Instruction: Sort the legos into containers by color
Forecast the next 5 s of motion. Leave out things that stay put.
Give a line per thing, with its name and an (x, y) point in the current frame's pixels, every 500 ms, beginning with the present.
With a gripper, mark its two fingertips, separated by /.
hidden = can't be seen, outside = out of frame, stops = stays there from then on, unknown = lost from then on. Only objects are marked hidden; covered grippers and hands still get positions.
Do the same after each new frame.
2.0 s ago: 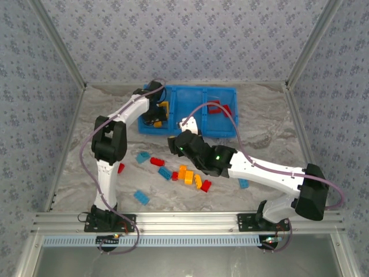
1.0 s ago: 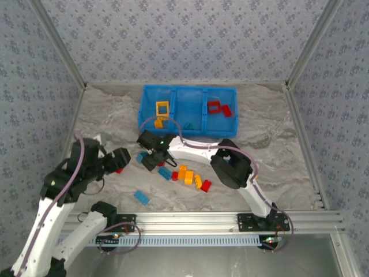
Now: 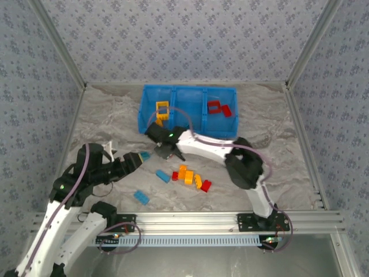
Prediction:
long red brick: (166, 155) (214, 129) (227, 123) stops
blue rectangular brick: (141, 197) (141, 197) (141, 197) (141, 197) (141, 197) (142, 197) (156, 168) (183, 127) hidden (180, 123) (180, 123)
robot's left gripper: (131, 168)/(142, 160) (176, 148)/(190, 146) (187, 145)/(202, 145) (157, 143)/(173, 140) (129, 200)/(144, 191) (138, 202)/(146, 194) (141, 187)/(145, 183) (181, 125)/(186, 123) (179, 122)/(186, 122) (180, 118)/(192, 118) (141, 112)/(158, 108)
robot's right gripper: (166, 150)/(169, 147) (223, 114)/(228, 114) (220, 118)/(225, 118) (216, 110)/(227, 110) (176, 161)/(188, 153) (163, 190)/(173, 178) (167, 176)/(179, 166) (193, 136)/(210, 132) (199, 135)/(217, 133) (203, 141)/(220, 139) (203, 147)/(220, 143)

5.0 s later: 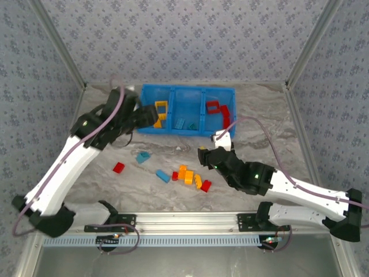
red rectangular brick: (119, 167) hidden hidden hidden hidden hidden hidden hidden (216, 129) stops
robot's left gripper: (137, 117)/(153, 112) (88, 171)/(102, 160) (71, 177)/(85, 164) (70, 177)/(84, 164) (70, 177)/(84, 164) (104, 165)/(118, 156) (171, 148)/(186, 148) (195, 146)/(210, 149) (195, 144)/(210, 147) (171, 144)/(187, 145) (138, 169)/(152, 164)
robot's right gripper: (203, 147)/(219, 144) (142, 172)/(154, 161) (113, 173)/(126, 158) (115, 175)/(127, 161) (117, 171)/(123, 163) (126, 160)/(132, 153) (200, 118)/(209, 118) (213, 123)/(222, 124) (211, 123)/(225, 125) (211, 107)/(226, 108) (188, 175)/(201, 165)

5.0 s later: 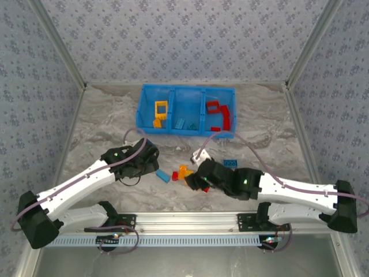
teal stepped brick: hidden hidden (143, 157) (146, 160) (152, 161) (178, 125) (187, 117) hidden (193, 107) stops
robot's left gripper: (138, 169)/(152, 164) (132, 160)/(147, 156) (133, 157)/(149, 160) (140, 157)/(151, 159) (149, 159)/(155, 160) (173, 119)/(179, 120) (183, 113)/(189, 113) (181, 114)/(193, 114) (167, 101)/(182, 100) (146, 149)/(158, 150) (140, 162)/(151, 162)
robot's right gripper: (188, 174)/(201, 164) (171, 186)/(185, 173) (169, 182)/(184, 169) (171, 178)/(185, 167) (176, 170)/(192, 160) (199, 133)/(218, 128) (198, 127)/(217, 124) (199, 129)/(218, 125) (205, 133)/(224, 129) (195, 151)/(213, 147) (186, 161)/(201, 161)

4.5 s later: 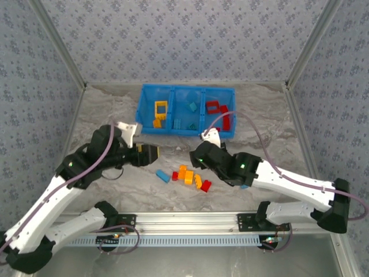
long blue brick: (163, 176) (163, 176) (163, 176) (163, 176) (163, 176) (163, 175) (163, 173) hidden hidden (186, 120) (186, 120)
robot's left gripper: (146, 149)/(158, 151) (140, 162)/(151, 162) (139, 164)/(151, 163) (136, 164)/(148, 163) (120, 163)/(133, 161) (112, 164)/(125, 161) (118, 163)/(130, 160) (156, 139)/(169, 138) (172, 134)/(185, 135) (167, 140)/(181, 141) (160, 174)/(174, 180)
robot's right gripper: (195, 152)/(213, 147) (186, 161)/(201, 161) (177, 161)/(190, 163) (169, 168)/(178, 167) (153, 174)/(165, 169) (157, 176)/(164, 171) (159, 169)/(163, 166) (184, 115)/(188, 115) (184, 113)/(188, 113) (180, 110)/(191, 110) (185, 135)/(197, 132)

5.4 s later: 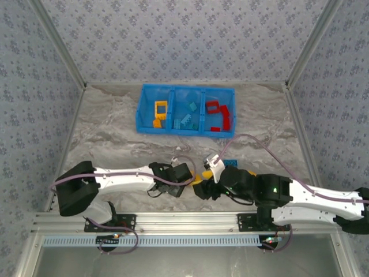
orange-yellow brick: hidden hidden hidden (182, 172) (181, 171) (163, 134) hidden hidden (165, 122) stops
yellow curved brick: (189, 177) (189, 177) (189, 177) (187, 184) stops
robot's left gripper: (164, 180)/(178, 187) (164, 177)/(178, 182) (176, 158)/(188, 160) (175, 167)/(185, 170) (179, 167)/(186, 169) (160, 131)/(167, 130) (149, 115)/(155, 114) (155, 118)/(164, 115) (149, 116)/(161, 111) (136, 139)/(151, 137) (127, 168)/(140, 169)
robot's right gripper: (193, 183)/(203, 174) (209, 172)/(221, 167) (212, 165)/(223, 162) (204, 167)/(215, 163) (202, 168)/(213, 164) (177, 165)/(189, 157) (156, 149)/(170, 141) (157, 145)/(172, 138) (168, 153)/(182, 148) (166, 172)/(179, 171) (169, 175)/(178, 176)

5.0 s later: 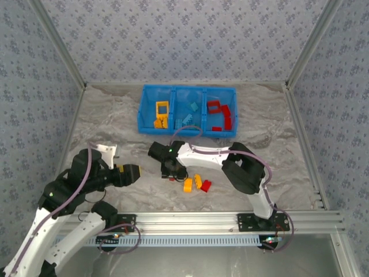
small red brick: (172, 176) hidden hidden (213, 121) (211, 123) stops
yellow curved brick: (188, 185) (188, 185) (188, 185) (188, 185) (188, 185) (188, 185) (188, 185) (188, 185) (185, 182) (180, 176) hidden
robot's left gripper: (127, 169)/(140, 169) (127, 175)/(140, 174) (156, 153)/(169, 152) (189, 150)/(205, 154) (195, 151)/(211, 156) (195, 155)/(208, 160) (180, 162)/(194, 164) (180, 181)/(193, 184) (183, 185)/(189, 186) (164, 151)/(171, 151) (151, 112)/(157, 112)
robot's right gripper: (169, 175)/(178, 176) (173, 173)/(177, 173) (217, 128)/(221, 130) (215, 124)/(219, 125) (211, 122)/(221, 124) (226, 102)/(239, 106) (212, 159)/(223, 156) (203, 186)/(213, 179) (204, 182)/(216, 176) (191, 169)/(204, 163) (174, 145)/(189, 140)

